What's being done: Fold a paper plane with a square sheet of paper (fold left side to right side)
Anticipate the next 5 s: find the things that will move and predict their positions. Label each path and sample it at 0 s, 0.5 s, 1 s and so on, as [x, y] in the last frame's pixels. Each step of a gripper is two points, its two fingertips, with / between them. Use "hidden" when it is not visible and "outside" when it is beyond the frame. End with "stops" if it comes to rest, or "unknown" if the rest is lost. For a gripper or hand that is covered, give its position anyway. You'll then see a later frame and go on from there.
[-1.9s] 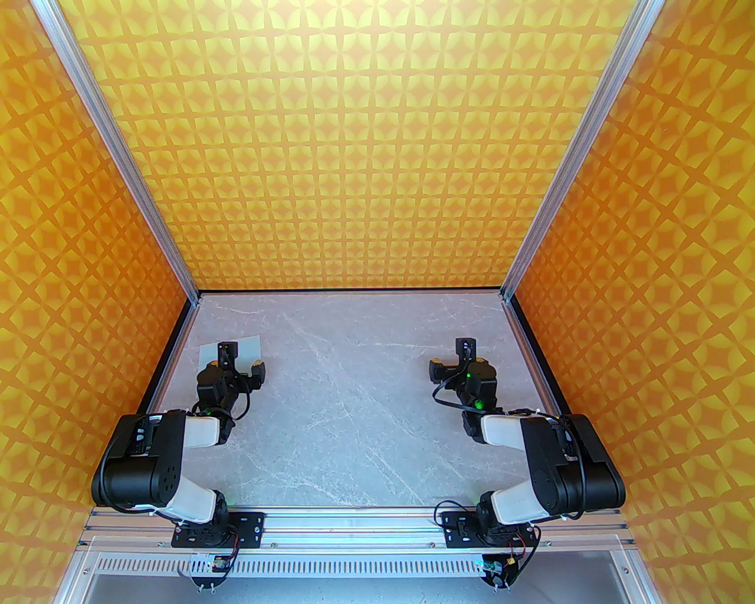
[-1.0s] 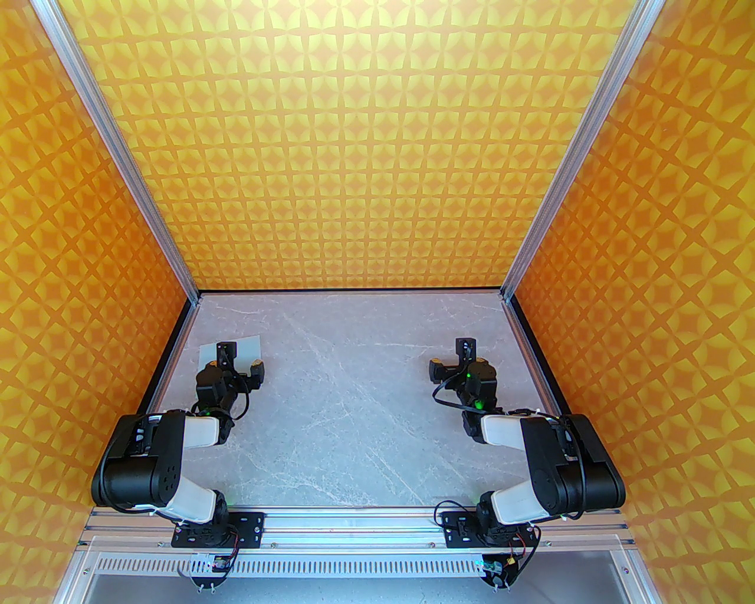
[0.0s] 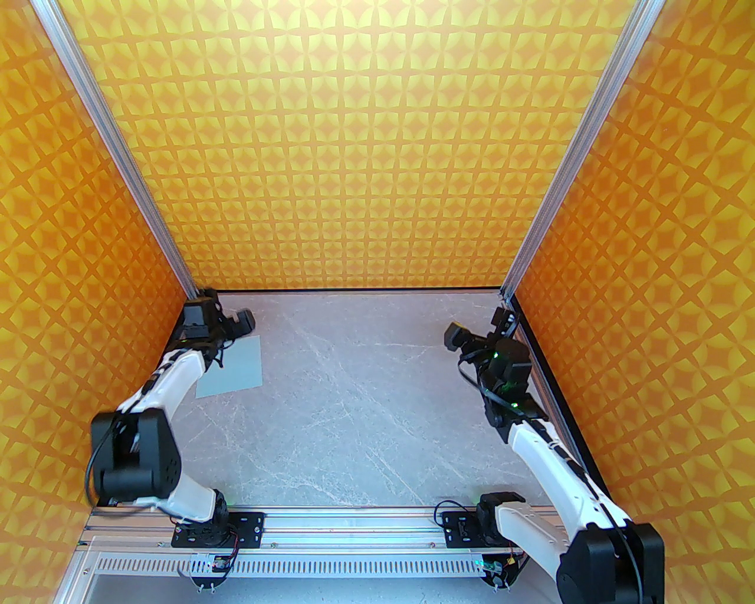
light blue square paper: [230, 366] [243, 367] [297, 375] [324, 388] [352, 401] stops
left gripper: [236, 316]/[248, 314] [269, 364]/[274, 363] [315, 378]/[318, 377] [320, 381]/[322, 382] [324, 385]/[327, 387] [321, 400]/[323, 402] [321, 402]/[323, 405] [327, 400]/[330, 403] [333, 397]/[336, 400] [337, 396]/[340, 400] [330, 400]/[332, 403]
right gripper: [452, 326]/[471, 335] [424, 352]/[428, 348] [417, 366]/[420, 361] [405, 392]/[408, 388] [394, 418]/[395, 414] [385, 407]/[386, 403] [379, 401]/[380, 398] stops

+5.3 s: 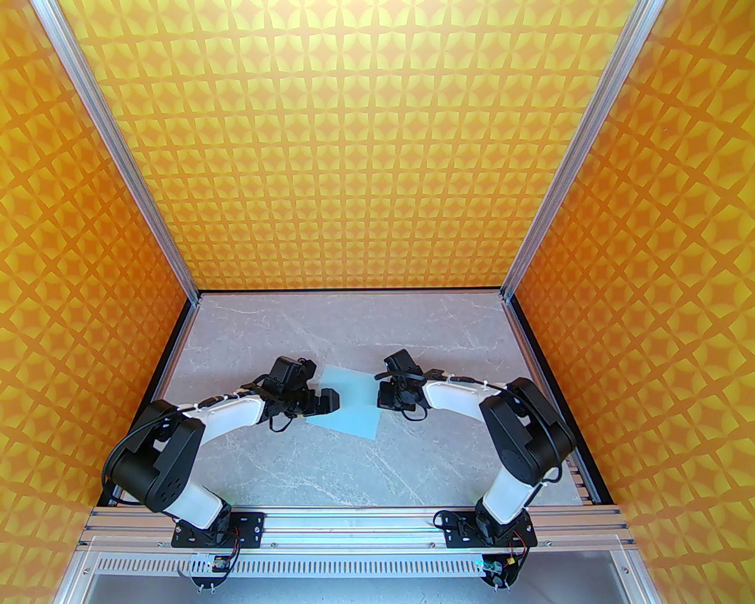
left gripper: [326, 402]/[328, 406] [326, 401]/[328, 404] [326, 398]/[328, 401] [326, 399]/[328, 402] [339, 403]/[341, 407] [350, 398]/[352, 402] [354, 382]/[356, 388] [356, 372]/[359, 377] [356, 363]/[360, 370] [349, 382]/[350, 389] [347, 385]/[348, 392]

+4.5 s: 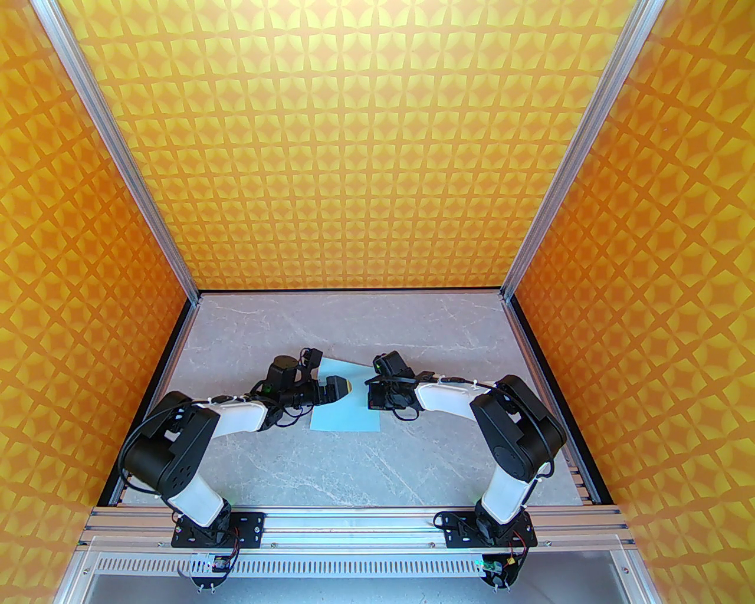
light blue square paper: [346, 396] [346, 398] [346, 399] [346, 400] [346, 399] [348, 398] [352, 396] [358, 397] [361, 398] stops
left gripper: [349, 382]/[350, 389] [347, 385]/[348, 392] [344, 388]/[346, 396] [342, 392]/[343, 399] [344, 388]/[346, 395] [350, 382]/[351, 388] [354, 382]/[355, 387] [364, 379]/[364, 383] [368, 378]/[369, 382] [371, 377]/[373, 381] [375, 376]/[376, 380]
right gripper: [377, 402]/[379, 399] [377, 402]/[379, 399] [377, 402]/[379, 399] [377, 402]/[379, 399] [377, 402]/[379, 399] [377, 402]/[379, 399] [377, 402]/[379, 399] [377, 402]/[379, 399] [377, 398]/[379, 394] [377, 393]/[379, 388] [377, 388]/[379, 382]

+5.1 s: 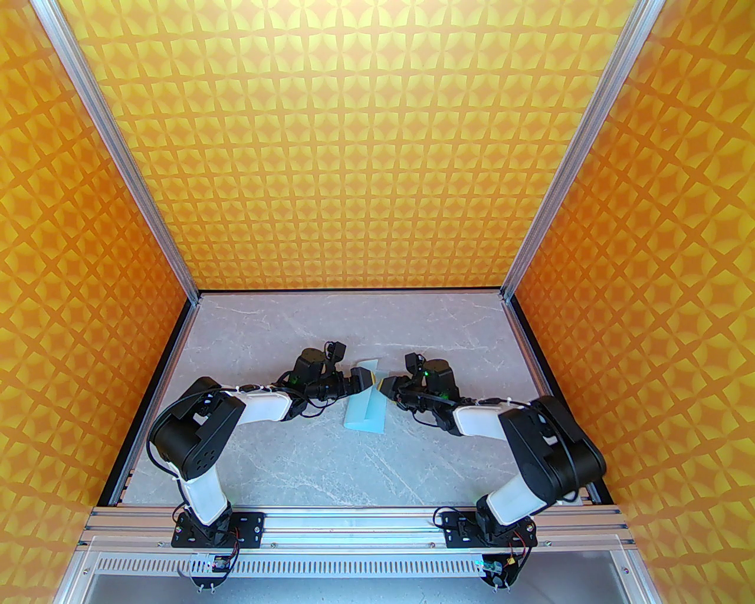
left gripper: [375, 376]/[376, 380] [376, 376]/[377, 380] [376, 376]/[377, 380] [369, 378]/[370, 382] [362, 386]/[363, 390] [362, 393]/[363, 396] [367, 396]/[368, 400] stops

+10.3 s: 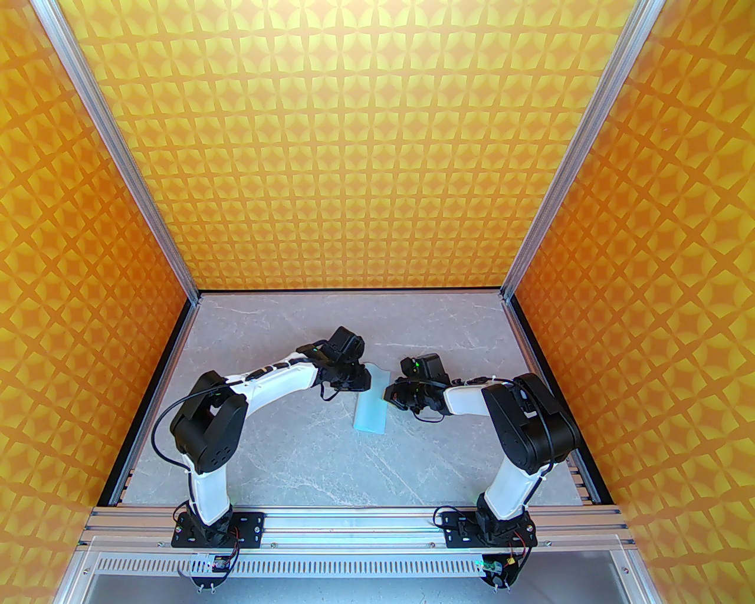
left gripper: [360, 385]/[362, 387] [363, 395]/[365, 398] [360, 399]/[362, 402] [360, 396]/[362, 398] [361, 387]/[364, 390] [363, 379]/[365, 381] [363, 374]/[365, 376] [358, 376]/[361, 378] [358, 389]/[360, 391] [358, 409]/[361, 412] [355, 412]/[357, 414]

